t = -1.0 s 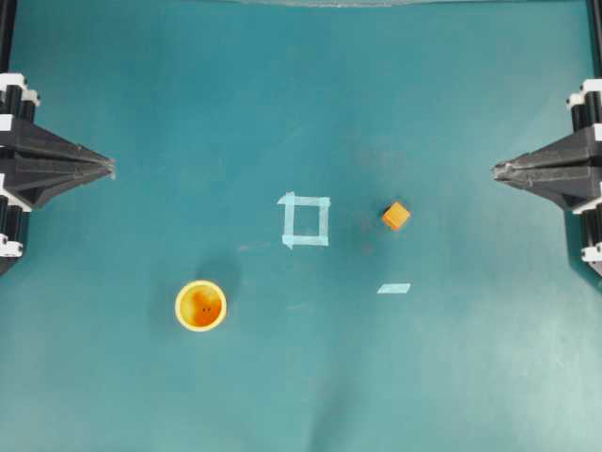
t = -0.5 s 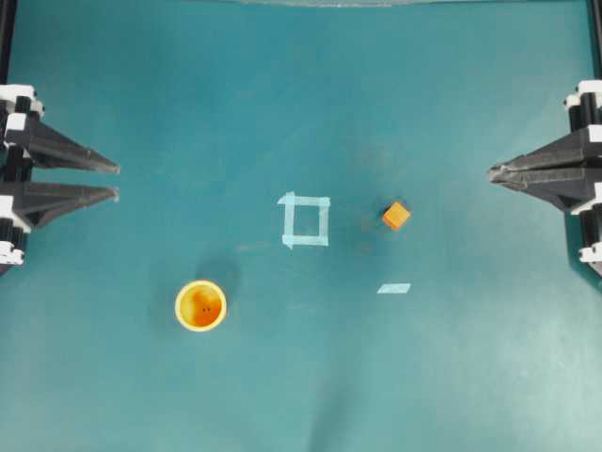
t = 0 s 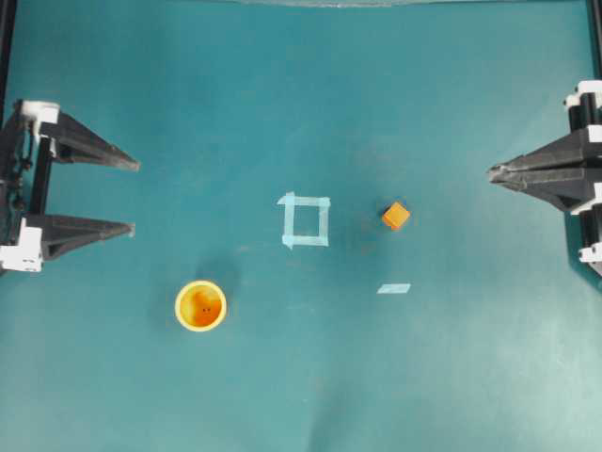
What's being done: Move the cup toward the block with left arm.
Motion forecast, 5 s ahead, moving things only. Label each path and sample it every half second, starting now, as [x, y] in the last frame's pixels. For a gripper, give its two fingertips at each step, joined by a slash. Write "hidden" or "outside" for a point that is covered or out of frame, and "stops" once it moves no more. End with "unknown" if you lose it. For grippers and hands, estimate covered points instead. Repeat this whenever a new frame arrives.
orange cup: [200, 306] [200, 306] [200, 306] [200, 306] [200, 307] [199, 309] [199, 309] [215, 314] [227, 317] [228, 317] [232, 314]
robot's left gripper: [137, 158]/[128, 232] [171, 229]/[153, 300] [203, 280]/[181, 347] [206, 271]/[188, 336] [219, 269]/[203, 333] [217, 279]/[200, 343] [222, 286]/[209, 346] [208, 293]/[199, 335] [222, 292]/[209, 351] [237, 296]/[223, 357] [252, 291]/[243, 345]

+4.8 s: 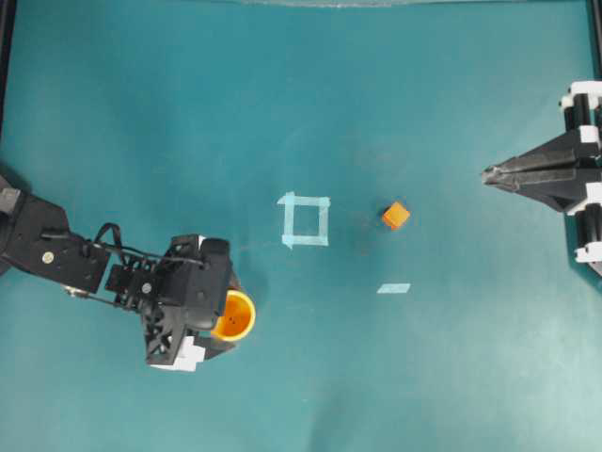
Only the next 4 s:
orange cup: [229, 315] [241, 308] [294, 258] [346, 202] [384, 177] [409, 174] [420, 178] stops
robot's left gripper: [248, 293]/[236, 353] [258, 294]/[249, 345] [303, 248]/[302, 299] [357, 180]/[364, 231] [392, 160]/[395, 211] [426, 157]/[430, 209] [429, 161]/[433, 213] [431, 161]/[434, 213] [419, 168]/[424, 218]

